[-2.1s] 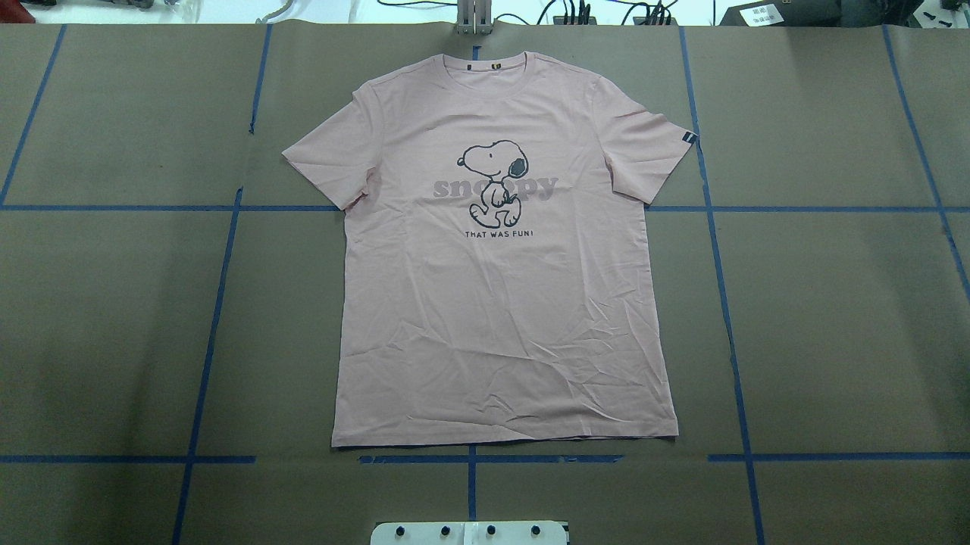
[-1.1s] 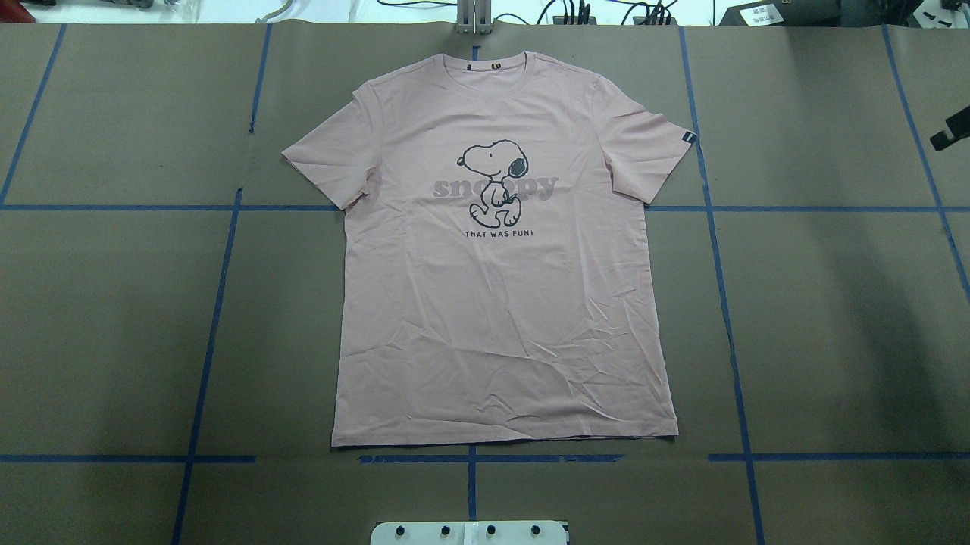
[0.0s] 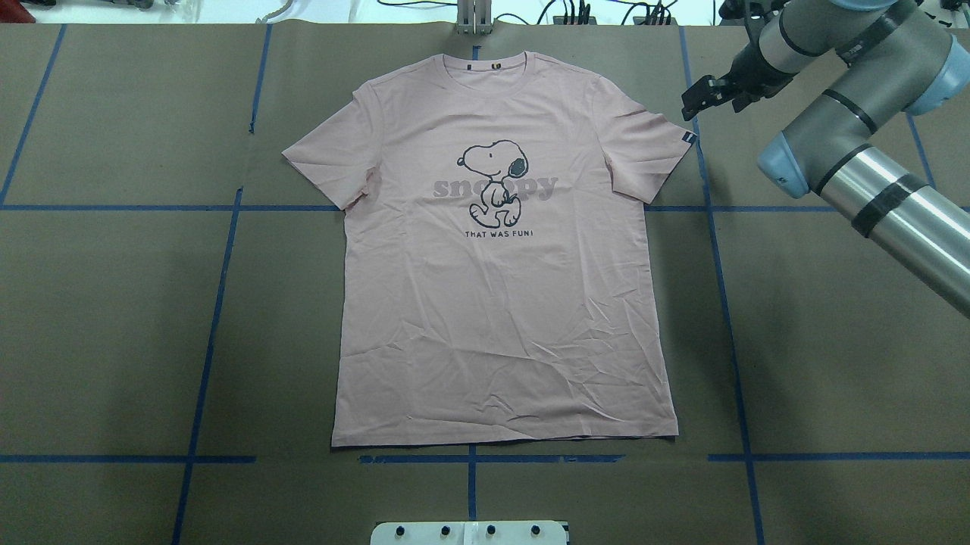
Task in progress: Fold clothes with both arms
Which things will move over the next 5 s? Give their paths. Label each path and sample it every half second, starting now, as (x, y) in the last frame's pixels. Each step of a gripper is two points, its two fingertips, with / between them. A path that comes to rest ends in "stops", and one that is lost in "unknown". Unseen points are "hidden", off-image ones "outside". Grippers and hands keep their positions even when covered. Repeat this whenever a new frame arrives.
robot's left gripper: outside outside outside outside outside outside outside outside outside outside/(2, 82) (97, 94)/(153, 93)
robot's right gripper: (679, 117)/(725, 110) (674, 135)/(719, 128) (675, 138)/(718, 131) (672, 142)/(709, 136) (683, 141)/(689, 140) (657, 121)/(658, 121) (593, 135)/(594, 135) (562, 121)/(563, 121) (541, 125)/(545, 124) (517, 129)/(554, 124) (533, 128)/(587, 127)

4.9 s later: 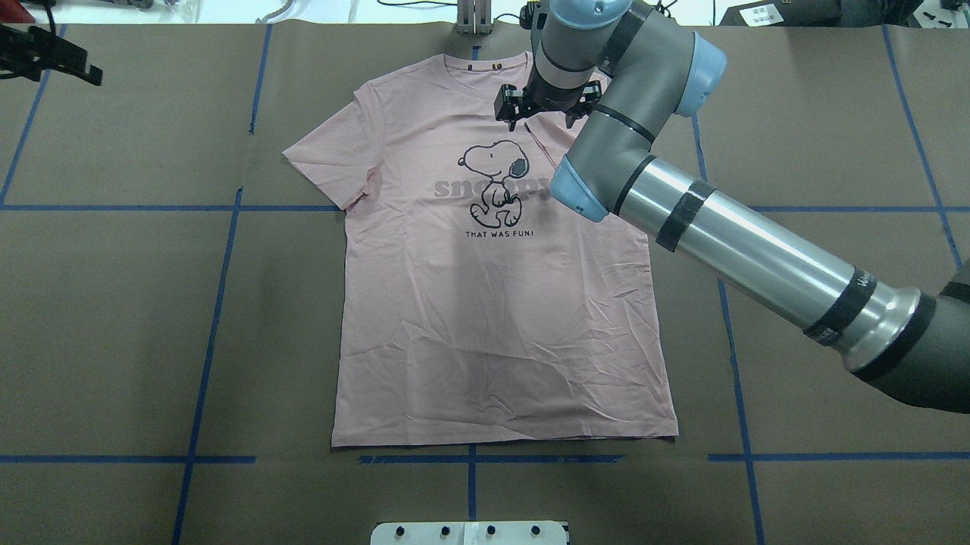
robot's left gripper: (49, 79)/(105, 83) (207, 126)/(261, 119) (258, 154)/(307, 146) (271, 162)/(318, 155) (274, 161)/(318, 155) (292, 157)/(307, 155) (317, 134)/(317, 133) (391, 112)/(391, 112) (445, 128)/(448, 128) (432, 132)/(469, 118) (375, 179)/(428, 162)
robot's right gripper: (516, 128)/(568, 125) (612, 133)/(669, 137) (652, 135)/(710, 140) (653, 134)/(710, 139) (651, 135)/(709, 140) (653, 138)/(710, 143) (659, 143)/(716, 147) (664, 148)/(720, 152) (665, 151)/(722, 155) (665, 152)/(722, 157) (675, 203)/(732, 208)

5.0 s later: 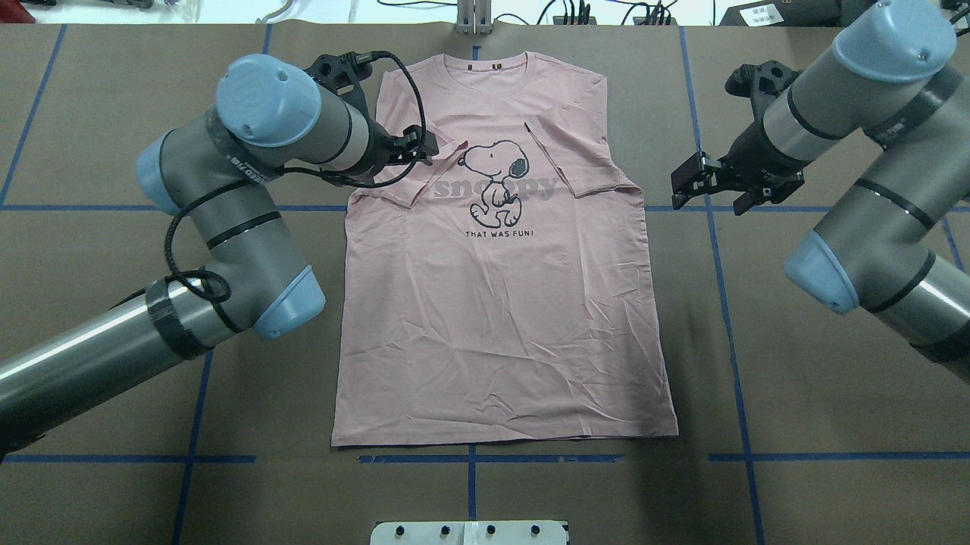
robot's left gripper: (374, 180)/(427, 163) (332, 259)/(391, 249) (329, 273)/(389, 263) (329, 275)/(390, 264) (329, 276)/(389, 264) (330, 277)/(390, 266) (330, 278)/(391, 267) (332, 279)/(393, 268) (352, 360)/(411, 338) (340, 435)/(397, 408) (317, 440)/(373, 414)
robot's right gripper: (675, 204)/(732, 209) (645, 303)/(697, 315) (636, 373)/(691, 385) (640, 387)/(696, 398) (634, 408)/(692, 418) (639, 416)/(697, 425) (646, 419)/(687, 425) (663, 420)/(664, 420) (661, 409)/(663, 409) (655, 404)/(656, 404) (652, 405)/(654, 405)

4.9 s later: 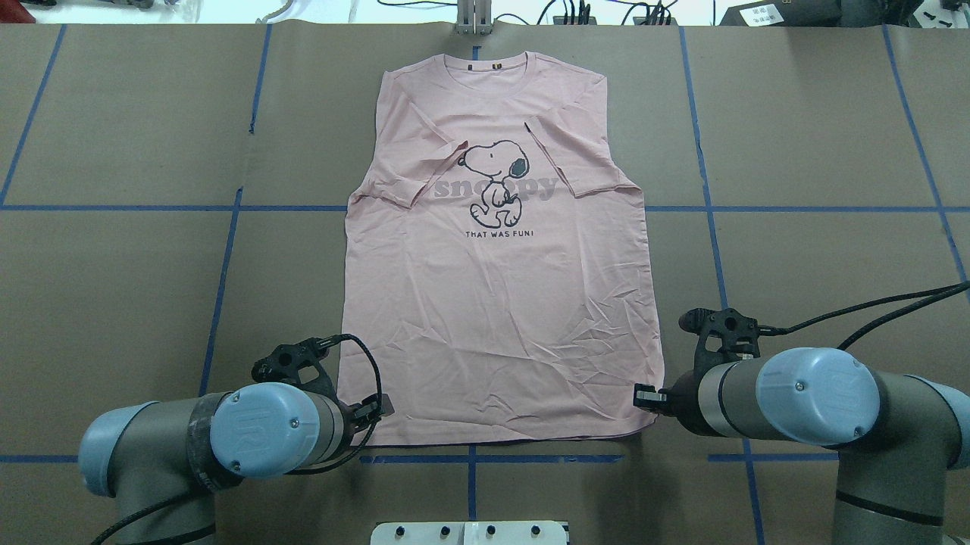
pink Snoopy T-shirt: (497, 257) (497, 257) (497, 257) (497, 257) (497, 261) (495, 270) (491, 288) (475, 341) (472, 325) (469, 279) (462, 252)
robot's left gripper: (320, 440)/(376, 413) (315, 440)/(371, 414) (315, 443)/(368, 419) (321, 443)/(368, 420) (344, 434)/(353, 429) (352, 432)/(353, 431) (341, 464)/(343, 464) (296, 539)/(298, 538) (288, 504)/(290, 504) (276, 344)/(278, 344) (282, 208)/(284, 208)
robot's right gripper: (652, 405)/(654, 405) (652, 405)/(654, 405) (651, 405)/(653, 406) (651, 405)/(653, 406) (651, 405)/(652, 406) (650, 407)/(652, 407) (656, 431)/(658, 432) (675, 495)/(676, 495) (675, 463)/(676, 463) (647, 308)/(648, 308) (605, 180)/(606, 181)

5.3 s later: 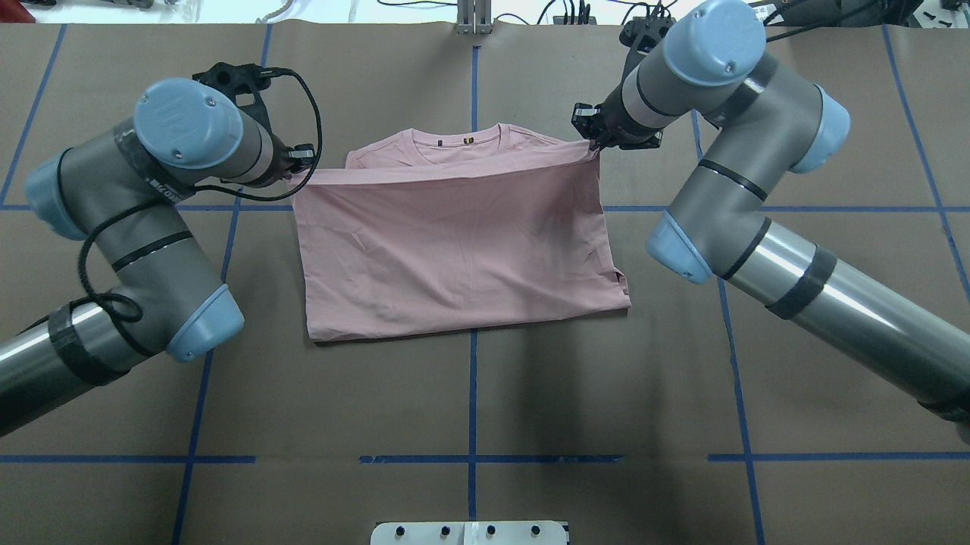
robot's left gripper: (284, 173)/(286, 173) (292, 162)/(293, 162) (305, 158)/(306, 158) (305, 158)/(311, 157) (283, 159)/(329, 150) (284, 154)/(340, 142) (292, 157)/(348, 142) (294, 159)/(351, 143) stops
robot's right gripper: (595, 147)/(597, 147) (599, 128)/(600, 128) (586, 138)/(588, 138) (577, 144)/(590, 147) (562, 140)/(609, 152) (582, 218)/(636, 228) (591, 276)/(643, 283) (597, 284)/(639, 288) (615, 288)/(617, 289) (620, 286)/(621, 286) (626, 292)/(626, 292)

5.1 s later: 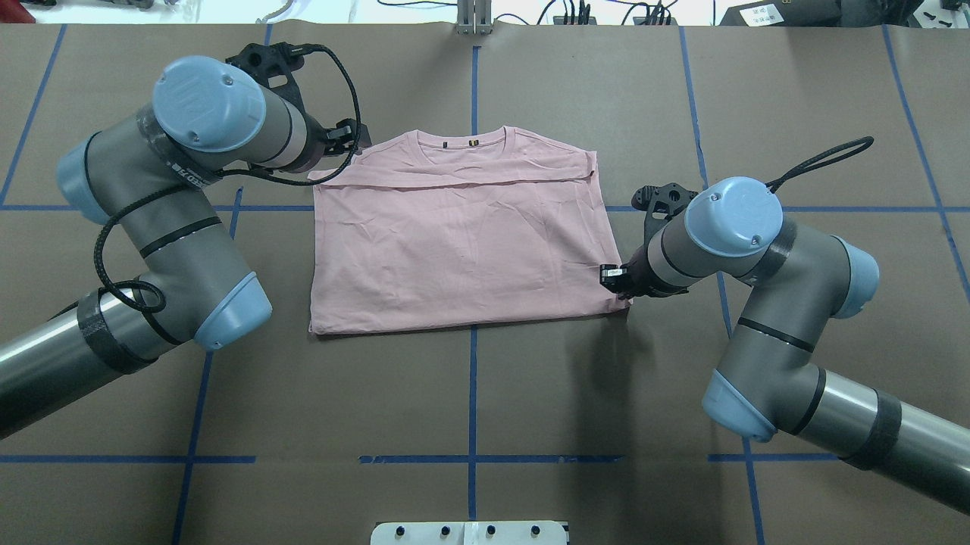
pink Snoopy T-shirt: (465, 238) (465, 238) (465, 238) (465, 238) (464, 238) (477, 248) (530, 286) (581, 323) (586, 339) (591, 355) (596, 371)
robot's left gripper: (299, 164)/(356, 148) (300, 164)/(357, 149) (301, 164)/(357, 148) (300, 164)/(357, 148) (301, 165)/(357, 150) (305, 163)/(361, 148) (309, 167)/(366, 151) (322, 181)/(378, 164) (335, 192)/(392, 174) (372, 283)/(425, 258) (385, 369)/(434, 336)
robot's right gripper: (624, 294)/(625, 294) (604, 297)/(639, 301) (598, 298)/(651, 303) (611, 302)/(634, 305) (618, 300)/(620, 300) (623, 295)/(624, 295) (682, 328)/(683, 329) (741, 442)/(742, 442) (735, 528)/(741, 529) (674, 466)/(731, 481) (662, 412)/(726, 433)

